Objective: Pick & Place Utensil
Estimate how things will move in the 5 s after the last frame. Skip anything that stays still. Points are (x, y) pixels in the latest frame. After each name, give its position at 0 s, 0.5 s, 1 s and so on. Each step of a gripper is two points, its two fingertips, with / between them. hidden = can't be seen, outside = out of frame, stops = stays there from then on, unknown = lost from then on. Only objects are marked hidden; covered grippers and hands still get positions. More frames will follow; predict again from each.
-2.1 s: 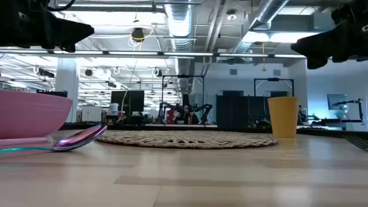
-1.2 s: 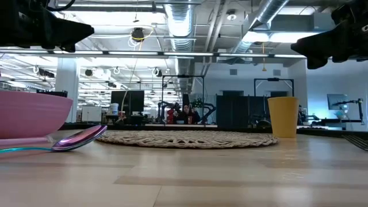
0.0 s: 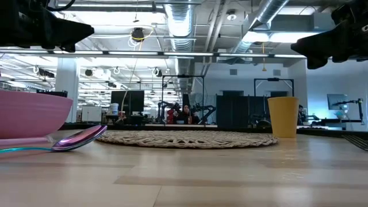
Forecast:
pink bowl: (26, 114) (26, 114) (26, 114) (26, 114) (26, 114) (26, 114) (26, 114) (26, 114) (26, 114) (26, 114) (37, 105)
robot's left gripper: (94, 29)/(92, 27) (94, 29)/(92, 27) (94, 27)/(92, 25) (93, 26)/(91, 23) (115, 13)/(112, 9) (115, 31)/(109, 23) (56, 62)/(49, 53) (28, 86)/(19, 78) (26, 92)/(16, 84) (12, 105)/outside (11, 105)/(10, 104)
robot's right gripper: (296, 43)/(292, 47) (296, 43)/(292, 47) (296, 43)/(292, 47) (296, 43)/(292, 47) (296, 43)/(291, 47) (296, 43)/(291, 46) (301, 7)/(296, 12) (267, 7)/(264, 12) (234, 31)/(233, 36) (222, 47)/(224, 51) (222, 45)/(223, 50)

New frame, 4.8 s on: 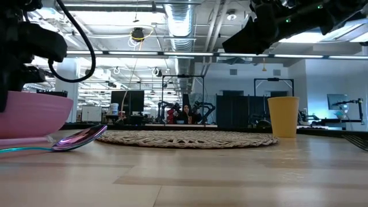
pink bowl: (26, 114) (55, 90) (125, 86) (169, 100) (178, 109) (184, 113) stops
robot's left gripper: (8, 109)/(1, 107) (51, 71)/(51, 71) (116, 77)/(115, 77) (167, 94)/(166, 94) (168, 103)/(167, 103) (175, 98)/(170, 98) (169, 20)/(163, 10) (114, 49)/(109, 38) (65, 83)/(56, 74) (69, 92)/(60, 86) (71, 91)/(62, 86)
robot's right gripper: (222, 46)/(223, 50) (221, 44)/(223, 48) (220, 40)/(222, 45) (220, 41)/(222, 46) (221, 41)/(223, 46) (221, 41)/(223, 46) (221, 41)/(223, 46) (221, 41)/(223, 46) (221, 41)/(223, 47) (240, 81)/(247, 81) (262, 96)/(272, 96)

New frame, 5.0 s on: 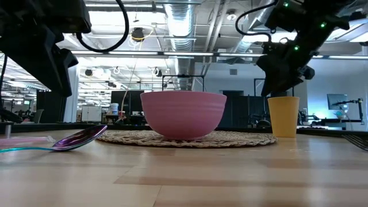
yellow cup: (283, 117) (269, 105) (255, 92) (240, 86) (226, 104) (221, 112) stops
robot's left gripper: (71, 91)/(62, 86) (71, 91)/(62, 86) (71, 91)/(62, 85) (73, 89)/(64, 84) (76, 88)/(67, 82) (77, 87)/(67, 82) (77, 87)/(68, 82) (77, 87)/(68, 81) (78, 86)/(69, 80) (85, 81)/(74, 75) (100, 65)/(88, 58)
robot's right gripper: (262, 96)/(272, 96) (271, 102)/(281, 102) (271, 97)/(272, 97) (229, 64)/(229, 64) (212, 88)/(212, 88) (206, 97)/(207, 96) (210, 98)/(213, 96) (212, 83)/(216, 81) (216, 48)/(218, 48) (265, 30)/(265, 32) (353, 36)/(350, 41)

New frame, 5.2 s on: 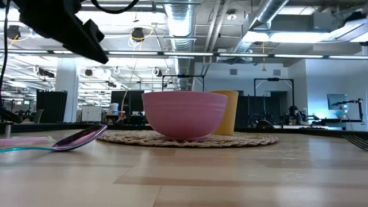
dark metal fork: (360, 143) (360, 143) (357, 144) (350, 138) (317, 91) (259, 48) (227, 65) (215, 88) (212, 101) stops
robot's left gripper: (110, 57)/(100, 49) (127, 38)/(121, 29) (129, 35)/(123, 25) (129, 34)/(123, 24) (129, 34)/(123, 24) (129, 34)/(123, 24) (129, 34)/(123, 24) (130, 33)/(124, 23) (130, 32)/(125, 22) (130, 32)/(124, 22) (124, 18)/(117, 1)
robot's right gripper: outside outside outside outside (364, 84)/(364, 84) (248, 48)/(248, 48) (218, 69)/(219, 69) (207, 92)/(207, 92) (202, 104)/(203, 106) (193, 86)/(196, 91) (191, 38)/(193, 44)

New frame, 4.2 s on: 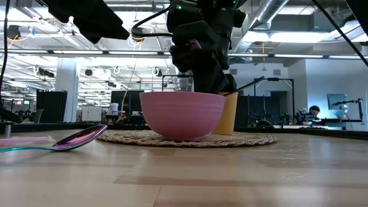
iridescent spoon: (52, 144) (52, 144) (52, 144) (52, 144) (52, 144) (52, 144) (52, 144) (66, 123) (76, 114) (87, 106) (127, 67)
robot's left gripper: (130, 32)/(124, 22) (130, 32)/(124, 21) outside outside (112, 47)/(108, 36) (39, 117)/(30, 111) (33, 147)/(25, 147) (40, 121)/(40, 121) (77, 97)/(77, 97) (91, 101)/(91, 101) (148, 53)/(148, 53)
robot's right gripper: (198, 103)/(201, 107) (191, 66)/(194, 71) (192, 9)/(192, 16) outside outside/(218, 4) outside/(222, 5) outside/(221, 5) outside/(221, 5) (223, 0)/(220, 8) stops

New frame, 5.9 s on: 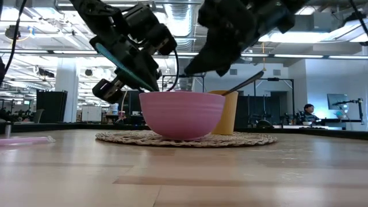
iridescent spoon: (147, 86) (153, 88) (153, 91) (151, 97) stops
robot's left gripper: (157, 92)/(157, 91) (163, 93)/(163, 93) (163, 93)/(165, 91) (165, 92)/(169, 88) (181, 71)/(183, 67) (181, 34)/(183, 28) outside outside (25, 49)/(23, 47) (15, 116)/(10, 115) (6, 136)/(1, 135)
robot's right gripper: (186, 70)/(186, 70) (174, 105)/(174, 105) (177, 113)/(177, 113) (177, 113)/(177, 113) (177, 111)/(177, 111) (181, 81)/(181, 81) (195, 23)/(195, 23) outside outside stops

